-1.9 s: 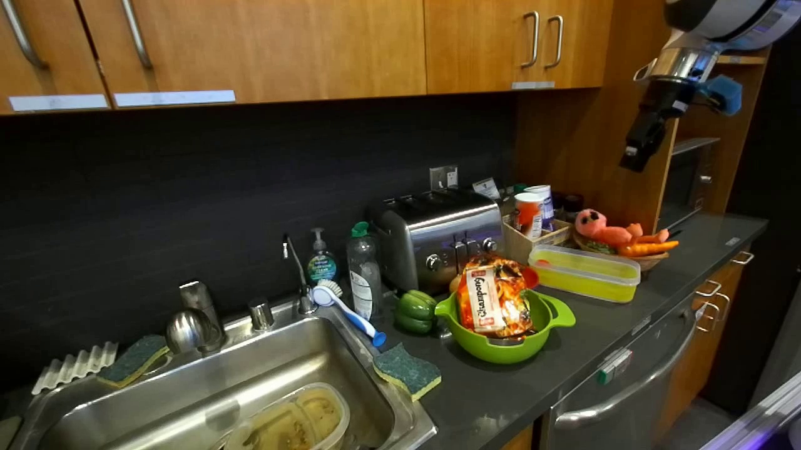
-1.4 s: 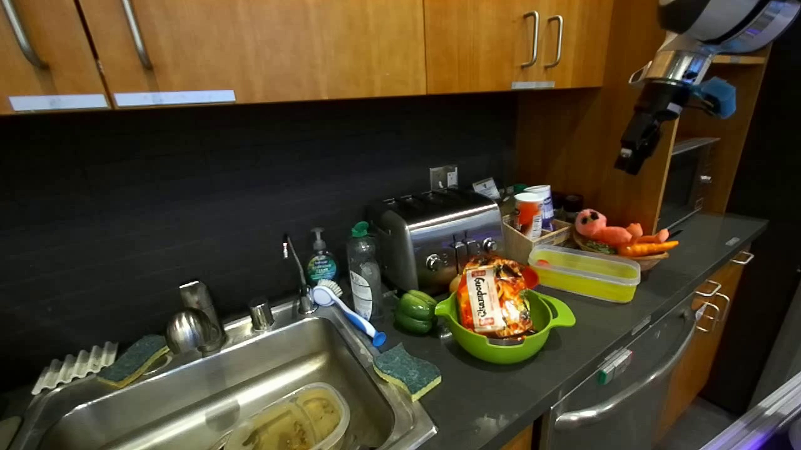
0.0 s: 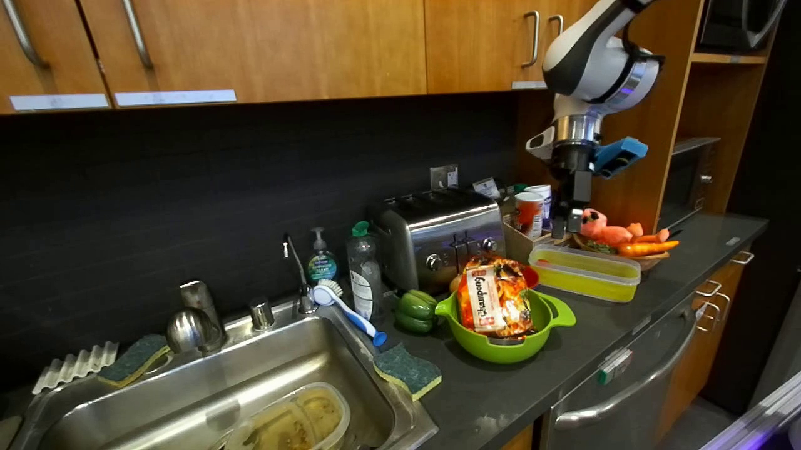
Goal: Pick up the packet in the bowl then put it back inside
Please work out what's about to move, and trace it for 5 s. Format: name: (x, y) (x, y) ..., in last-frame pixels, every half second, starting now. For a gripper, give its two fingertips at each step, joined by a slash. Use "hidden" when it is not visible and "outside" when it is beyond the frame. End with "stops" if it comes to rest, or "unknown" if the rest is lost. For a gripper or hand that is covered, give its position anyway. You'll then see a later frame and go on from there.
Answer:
gripper: (558, 239)/(573, 233) (552, 234)/(570, 232) (540, 234)/(561, 231) (505, 227)/(535, 228) (490, 223)/(522, 232) (483, 224)/(504, 239) (482, 222)/(493, 238) (491, 238)/(499, 252) (494, 232)/(503, 243) (497, 243)/(507, 249) (502, 253)/(511, 257)

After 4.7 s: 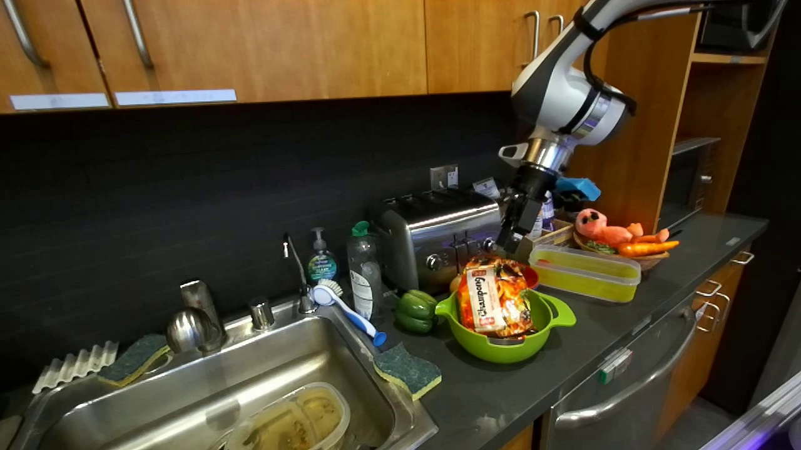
gripper: (499, 247)/(509, 252) (501, 257)/(512, 261) (493, 259)/(508, 262) (488, 259)/(503, 261) (488, 264)/(502, 265) (488, 266)/(503, 266) (488, 273)/(503, 273) (485, 281)/(498, 281) (481, 280)/(488, 280) (479, 280)/(486, 281) (471, 274)/(478, 276)

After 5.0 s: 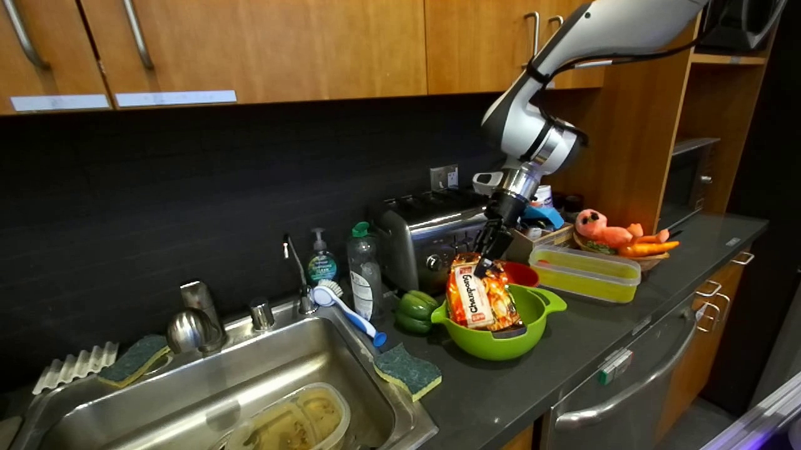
orange noodle packet: (481, 295) (476, 294) (477, 293) (479, 287) (480, 283) (481, 282) (482, 276) (480, 265) (478, 254) stops
gripper: (471, 274)/(478, 276) (468, 271)/(475, 274) (470, 271)/(476, 275) (472, 261)/(478, 265) (474, 257)/(481, 263) (476, 256)/(483, 265) (477, 247)/(486, 259) (474, 234)/(483, 248) (473, 211)/(482, 225) (476, 217)/(486, 231) (478, 217)/(487, 231)

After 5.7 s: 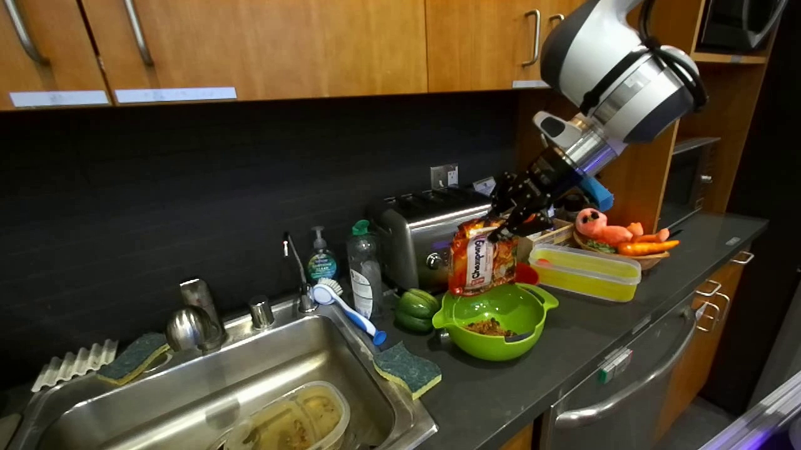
orange noodle packet: (482, 257) (484, 265) (477, 272) (470, 279) (468, 277) (470, 277) (473, 279) (472, 280) (475, 286) (479, 293) (484, 300)
gripper: (482, 228)/(490, 241) (484, 238)/(492, 250) (476, 245)/(483, 256) (469, 250)/(476, 262) (467, 248)/(473, 259) (467, 246)/(474, 258) (469, 248)/(477, 261) (468, 250)/(476, 263) (469, 254)/(477, 266) (473, 262)/(482, 275) (477, 273)/(487, 286)

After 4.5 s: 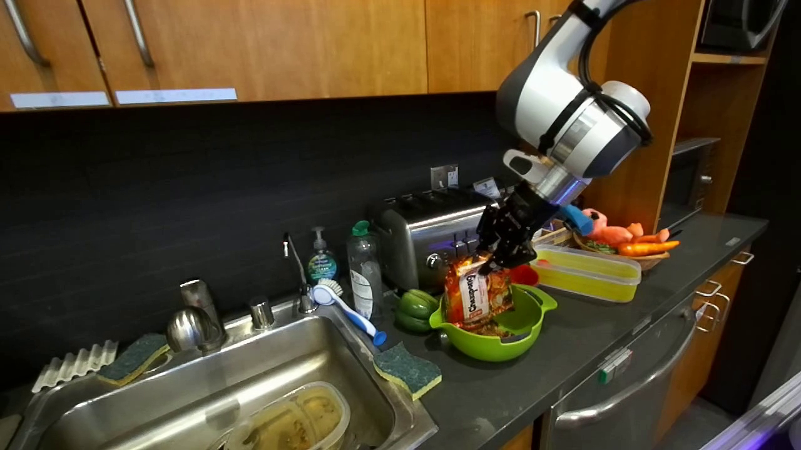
orange noodle packet: (478, 292) (483, 300) (478, 279) (478, 265) (484, 263) (487, 264) (484, 268) (472, 275) (468, 292) (470, 302) (472, 303)
gripper: (472, 261)/(481, 274) (477, 273)/(487, 286) (472, 255)/(482, 269) (474, 226)/(484, 241) (485, 231)/(495, 247) (485, 235)/(495, 250) (483, 237)/(492, 251) (466, 245)/(476, 258) (457, 247)/(467, 261) (447, 235)/(467, 264) (456, 256)/(480, 287)

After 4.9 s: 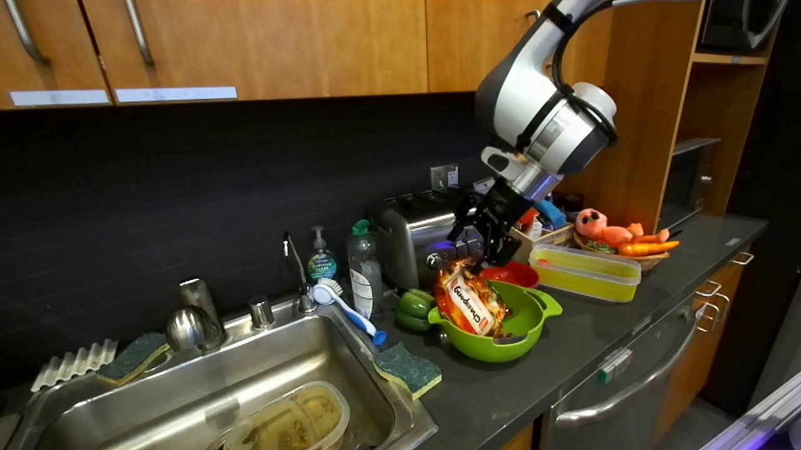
gripper: (449, 242)/(472, 273) (468, 285)/(495, 314) (466, 293)/(494, 322) (455, 292)/(484, 323) (450, 285)/(480, 317) (465, 290)/(494, 323) (471, 283)/(500, 317) (484, 294)/(516, 329) (486, 289)/(526, 318) (488, 288)/(529, 317) (486, 277)/(522, 307)

